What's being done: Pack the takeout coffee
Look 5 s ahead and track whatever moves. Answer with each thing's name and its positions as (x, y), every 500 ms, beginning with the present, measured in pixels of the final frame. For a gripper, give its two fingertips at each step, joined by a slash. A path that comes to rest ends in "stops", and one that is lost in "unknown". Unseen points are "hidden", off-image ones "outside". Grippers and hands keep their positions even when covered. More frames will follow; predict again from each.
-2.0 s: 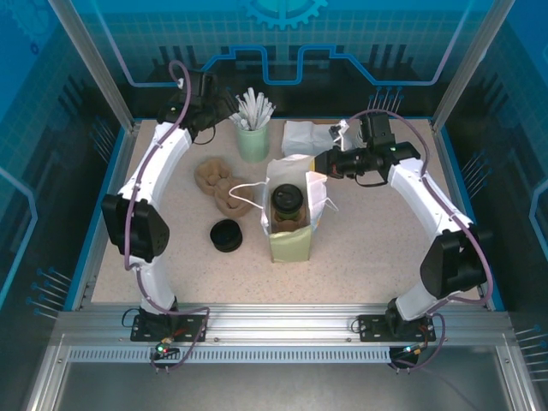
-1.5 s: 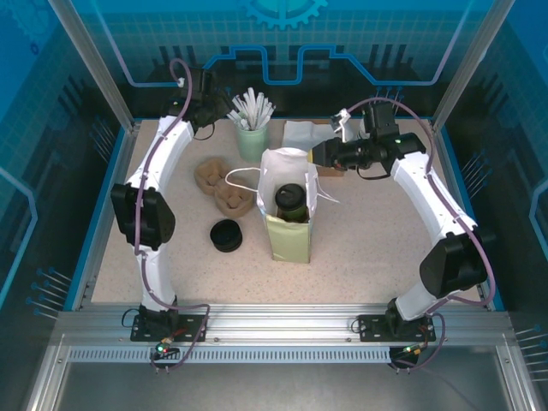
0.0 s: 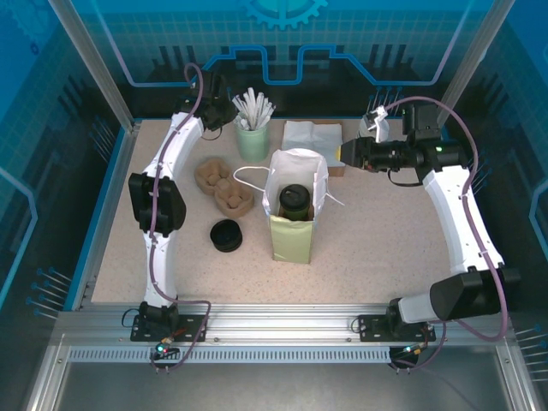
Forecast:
white wrapped straw: (245, 125) (245, 125) (239, 116) (238, 93) (249, 114) (276, 170) (283, 201) (282, 215) hidden hidden hidden
robot's left gripper: (226, 117)/(229, 115) (227, 114)/(228, 113) (216, 87)/(217, 86) (211, 72)/(211, 72) (221, 101)/(222, 101) (251, 156)/(251, 156) (266, 182)/(266, 182) (274, 195)/(274, 195) (258, 185)/(276, 194) (229, 188)/(249, 197) (222, 193)/(243, 202)
robot's right gripper: (336, 156)/(344, 158) (339, 164)/(347, 165) (347, 152)/(357, 152) (358, 162)/(369, 162) (361, 164)/(372, 164) (360, 145)/(371, 145) (357, 132)/(369, 133) (347, 132)/(359, 135) (323, 129)/(337, 130) (316, 134)/(329, 134) (308, 139)/(321, 137)

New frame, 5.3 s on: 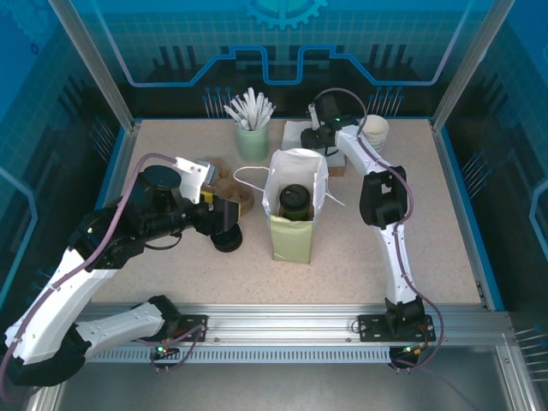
white paper napkin: (313, 142) (311, 142) (310, 142) (310, 136) (309, 118) (311, 93) (304, 95) (294, 126) (289, 151) (286, 165) (290, 176)
robot's left gripper: (218, 198)/(239, 206) (212, 206)/(233, 213) (210, 208)/(232, 215) (209, 209)/(232, 216) (209, 209)/(232, 216) (210, 210)/(234, 217) (221, 195)/(246, 202) (238, 182)/(263, 188) (251, 181)/(273, 185) (252, 178)/(275, 181) (252, 178)/(275, 181)
robot's right gripper: (306, 143)/(319, 141) (305, 146)/(319, 142) (307, 148)/(315, 146) (310, 138)/(312, 137) (312, 119)/(313, 119) (317, 94)/(318, 94) (317, 84)/(317, 85) (294, 136)/(295, 136) (299, 147)/(299, 148) (295, 161)/(295, 161) (300, 180)/(301, 181)

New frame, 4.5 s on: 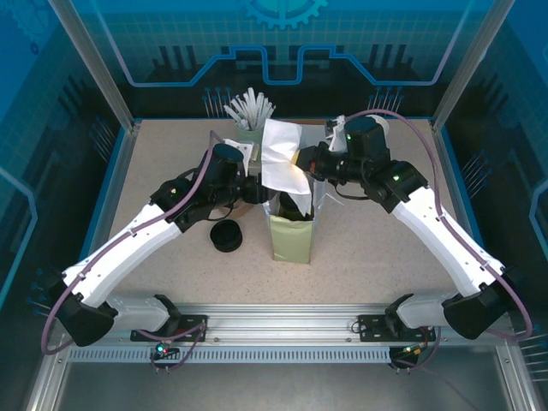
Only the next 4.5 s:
white paper napkin: (286, 165) (290, 176) (293, 186) (293, 192) (299, 195) stops
robot's left gripper: (252, 178)/(274, 181) (252, 178)/(275, 181) (248, 177)/(272, 179) (241, 178)/(265, 180) (233, 178)/(257, 180) (214, 172)/(241, 173) (170, 182)/(203, 179) (164, 213)/(197, 207) (158, 215)/(188, 209) (170, 198)/(200, 197)
robot's right gripper: (294, 160)/(295, 161) (300, 180)/(301, 180) (304, 190)/(305, 190) (302, 193)/(303, 193) (293, 170)/(305, 170) (308, 153)/(324, 152) (360, 166)/(388, 164) (377, 196)/(410, 200) (372, 198)/(402, 200) (352, 197)/(381, 192)

